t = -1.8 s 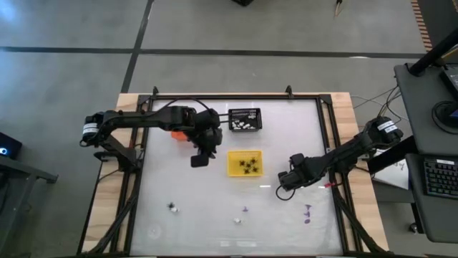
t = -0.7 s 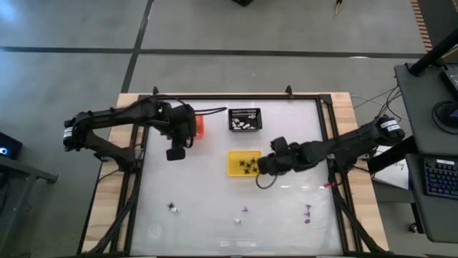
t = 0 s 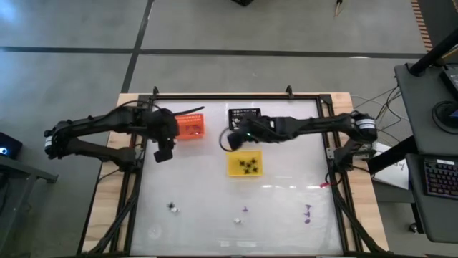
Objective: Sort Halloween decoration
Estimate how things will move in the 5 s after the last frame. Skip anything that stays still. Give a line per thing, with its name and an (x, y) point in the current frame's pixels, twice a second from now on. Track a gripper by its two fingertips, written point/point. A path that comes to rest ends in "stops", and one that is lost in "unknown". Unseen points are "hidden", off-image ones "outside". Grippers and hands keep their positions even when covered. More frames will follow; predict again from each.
robot's left gripper: (175, 139)/(176, 143) (174, 133)/(175, 137) stops
robot's right gripper: (237, 131)/(237, 131) (213, 123)/(213, 122) (198, 121)/(198, 121) (190, 121)/(190, 121) (195, 123)/(198, 121) (230, 128)/(232, 126) (248, 135)/(250, 133) (275, 148)/(278, 146) (293, 167)/(296, 165) (301, 190)/(303, 188) (305, 206)/(306, 203)

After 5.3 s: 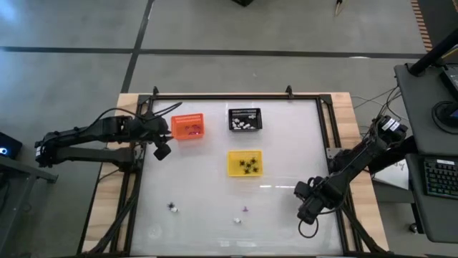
robot's right gripper: (307, 206)/(309, 203) (308, 207)/(309, 205) (311, 205)/(312, 203) (312, 206)/(312, 206) (295, 202)/(295, 202) (266, 174)/(266, 174) (230, 146)/(230, 146) (209, 128)/(209, 128) (193, 118)/(193, 118) (191, 117)/(192, 117) (210, 119)/(213, 116)

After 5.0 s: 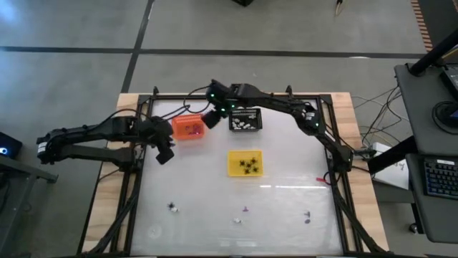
robot's left gripper: (173, 140)/(174, 144) (174, 148)/(175, 152) stops
robot's right gripper: (210, 119)/(213, 116) (236, 137)/(239, 133) (244, 176)/(245, 171) (246, 203)/(246, 198) (235, 215)/(236, 211) (238, 220)/(239, 216) (238, 221)/(239, 217) (240, 223)/(240, 219) (241, 223)/(241, 223) (238, 216)/(238, 216) (236, 183)/(236, 183)

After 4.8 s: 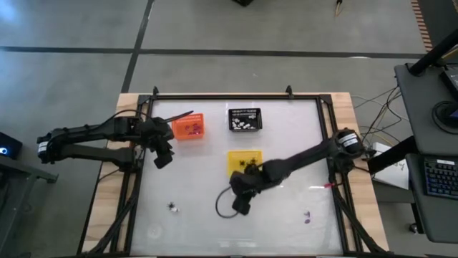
robot's left gripper: (172, 149)/(174, 153) (173, 149)/(174, 154) (173, 150)/(175, 155) (170, 151)/(172, 156) (170, 151)/(172, 156) (169, 159)/(171, 164) (162, 178)/(162, 184) (159, 192)/(159, 198) (161, 194)/(162, 199) stops
robot's right gripper: (238, 197)/(238, 197) (236, 158)/(236, 157) (243, 124)/(243, 124) (250, 114)/(250, 114) (250, 115)/(251, 114) (250, 116)/(252, 113) (250, 123)/(253, 120) (258, 141)/(261, 138) (278, 164)/(281, 160) (291, 187)/(295, 184) (300, 213)/(304, 211)

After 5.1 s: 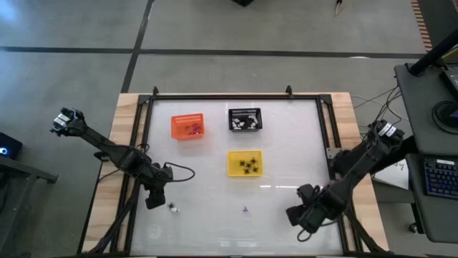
small purple decoration: hidden hidden hidden hidden hidden hidden hidden hidden (208, 127) (194, 126) (191, 130)
robot's left gripper: (163, 193)/(164, 198) (163, 193)/(164, 198) (163, 193)/(164, 199) (163, 193)/(164, 199) (163, 192)/(164, 197) (160, 180)/(161, 184) (161, 168)/(162, 173) (165, 149)/(166, 154) (163, 142)/(165, 147) (162, 142)/(165, 147) (162, 147)/(164, 151)
robot's right gripper: (302, 215)/(306, 214) (306, 222)/(310, 220) (306, 223)/(311, 221) (309, 223)/(309, 223) (298, 227)/(298, 227) (270, 203)/(270, 203) (238, 164)/(238, 164) (224, 133)/(224, 133) (207, 124)/(207, 124) (194, 125)/(194, 125) (191, 126)/(191, 125)

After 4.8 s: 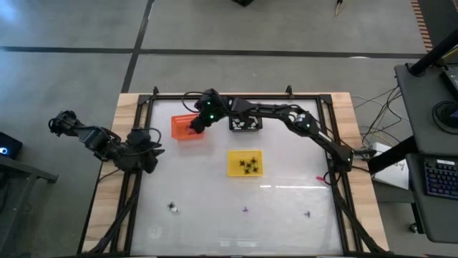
robot's left gripper: (162, 146)/(164, 150) (162, 151)/(164, 155) (159, 162)/(161, 166) (161, 170)/(162, 176) (165, 178)/(165, 184) (169, 197)/(169, 204) (172, 207)/(171, 213) (175, 210)/(174, 217) (174, 211)/(174, 215) (174, 215)/(174, 215) (175, 209)/(175, 209)
robot's right gripper: (190, 126)/(190, 126) (191, 124)/(193, 122) (207, 127)/(209, 125) (226, 144)/(229, 140) (238, 151)/(242, 147) (243, 145)/(247, 141) (245, 147)/(249, 143) (245, 153)/(249, 149) stops

